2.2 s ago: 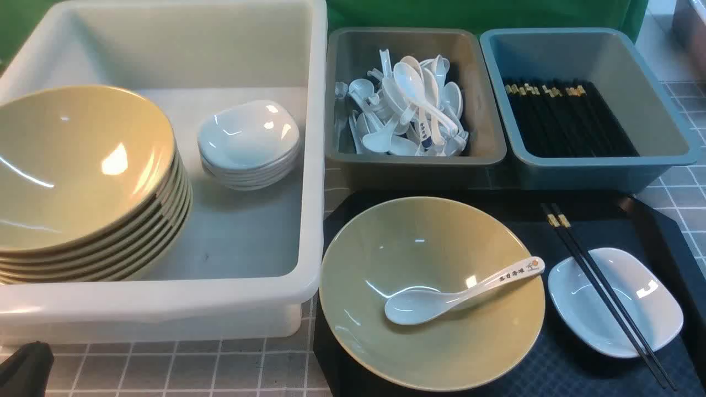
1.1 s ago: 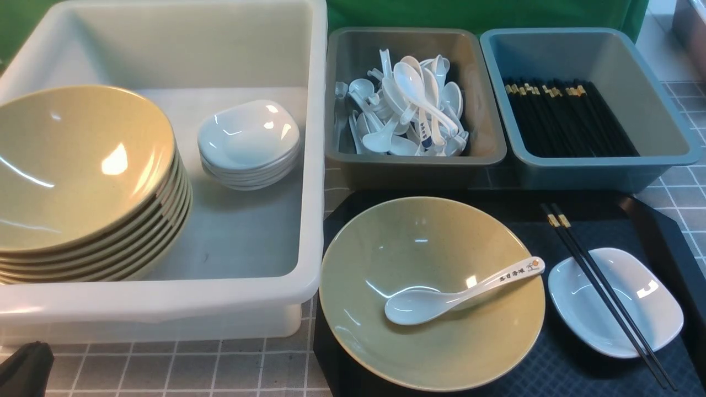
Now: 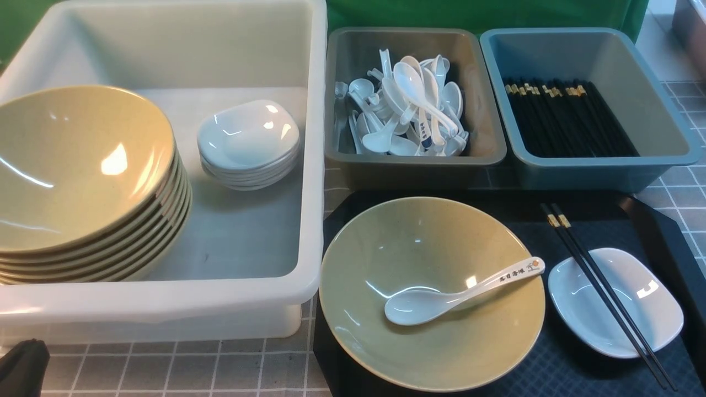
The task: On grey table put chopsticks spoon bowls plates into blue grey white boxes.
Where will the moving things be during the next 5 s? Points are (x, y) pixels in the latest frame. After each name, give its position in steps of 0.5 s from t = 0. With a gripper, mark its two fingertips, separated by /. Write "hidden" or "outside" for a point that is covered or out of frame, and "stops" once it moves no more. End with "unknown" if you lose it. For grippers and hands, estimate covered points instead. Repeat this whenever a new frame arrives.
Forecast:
black chopsticks pair: (609, 296) (609, 296) (609, 296) (609, 296) (609, 296) (609, 296) (609, 297) (618, 289) (612, 235) (596, 161) (591, 118)
robot's left gripper: (40, 355)/(41, 355) (82, 325)/(82, 325) (27, 261)/(27, 261) (104, 267)/(104, 267) (307, 228)/(307, 228) (374, 233)/(374, 233) (377, 239)/(377, 240) (376, 242)/(377, 242) (427, 199)/(427, 199) (436, 113)/(436, 113) (363, 137)/(363, 137)
robot's right gripper: outside outside outside outside (655, 256)/(656, 255) (587, 265)/(613, 250) (565, 272)/(594, 259) (578, 268)/(586, 264) (597, 108)/(607, 105) (583, 12)/(594, 12) (575, 89)/(602, 82)

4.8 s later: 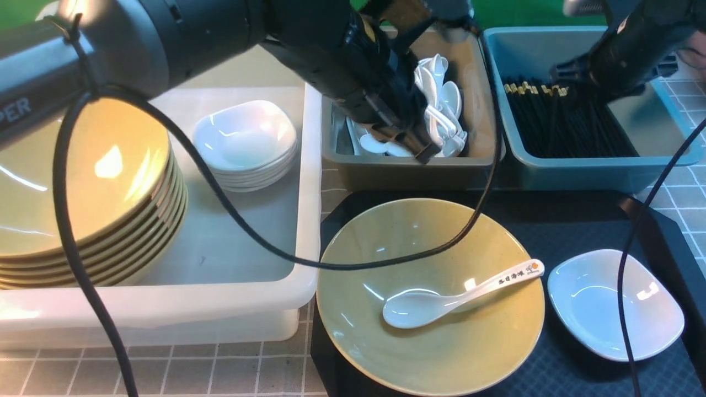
white soup spoon: (458, 296) (458, 296) (458, 296) (458, 288) (452, 207) (430, 41) (427, 99) (438, 108) (438, 108) (438, 108) hidden
large beige bowl: (431, 294) (431, 294) (431, 295) (431, 297) (431, 297) (431, 297) (431, 297) (431, 297) (431, 297) (434, 298) (391, 202)
robot's left gripper: (413, 132)/(413, 132) (279, 167)/(279, 168) (301, 219)/(301, 220) (311, 215)/(311, 216) (310, 210)/(310, 210) (316, 187)/(317, 188) (319, 187)/(319, 187) (359, 139)/(371, 154) (370, 179)/(397, 213) (377, 217)/(395, 241) (385, 180)/(387, 182)
robot's right gripper: (568, 78)/(594, 77) (522, 109)/(542, 93) (454, 274)/(452, 245) (455, 301)/(452, 284) (447, 203)/(447, 196) outside (414, 12)/outside outside (573, 101)/(579, 95) stops

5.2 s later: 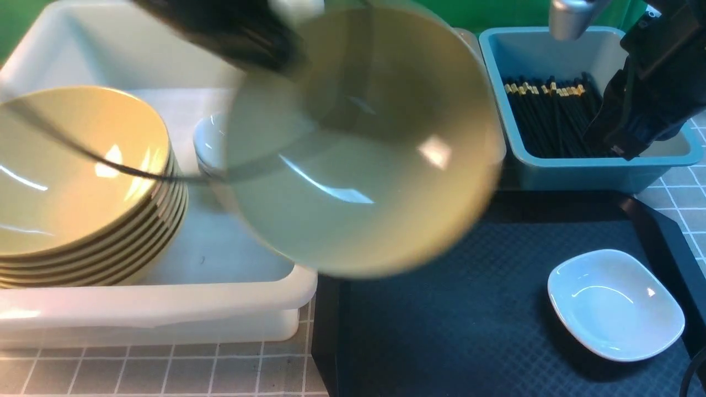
large beige bowl: (362, 138) (40, 105) (50, 158) stops
small white dish: (616, 303) (616, 303) (616, 303) (616, 303) (616, 303) (616, 303) (601, 275) (578, 229) (554, 182) (394, 92) (236, 79)
robot's left gripper: (288, 64)/(289, 65) outside outside outside (207, 55)/(210, 56) (494, 228)/(495, 231) (561, 245)/(587, 269) (591, 299)/(606, 313) (540, 146)/(541, 148) outside (209, 53)/(210, 53)
robot's right gripper: (575, 103)/(581, 97) (575, 103)/(581, 97) (574, 103)/(581, 96) (573, 104)/(581, 96) (627, 36)/(639, 28) outside outside outside outside (538, 143)/(538, 143) (384, 54)/(385, 54)

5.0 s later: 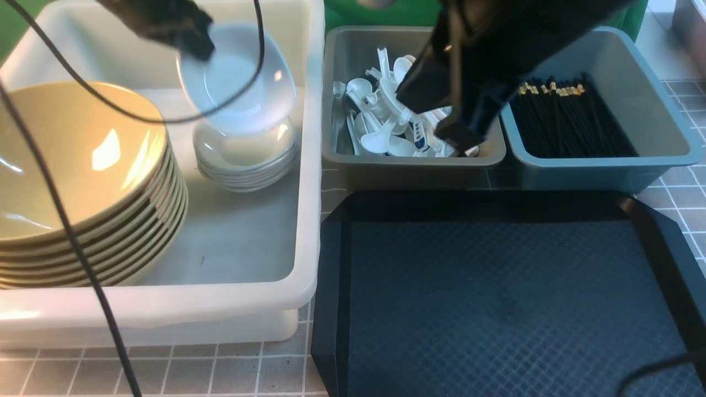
small white dish: (236, 79) (248, 112) (242, 131) stops
robot's left gripper: (209, 53)/(210, 53) (224, 90)/(226, 91) (184, 62)/(210, 77) outside outside outside stops
robot's right gripper: (384, 54)/(385, 54) (378, 84)/(379, 83) (391, 94)/(392, 93) (504, 54)/(506, 51) (615, 64)/(619, 60) outside outside outside outside outside outside

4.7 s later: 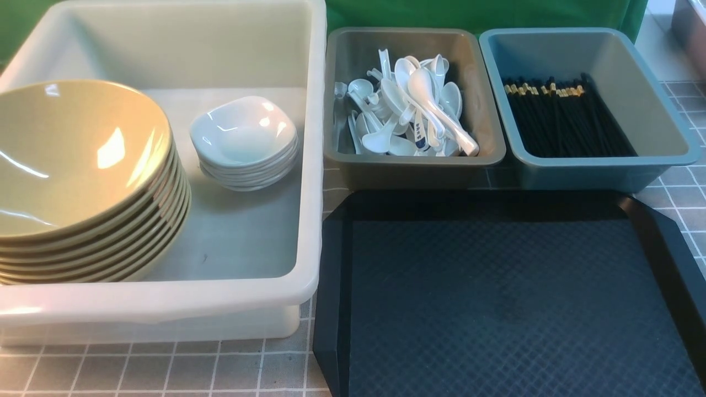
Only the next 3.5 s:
robot's left gripper: outside outside outside (2, 316)/(2, 316) (37, 358)/(37, 358) stops

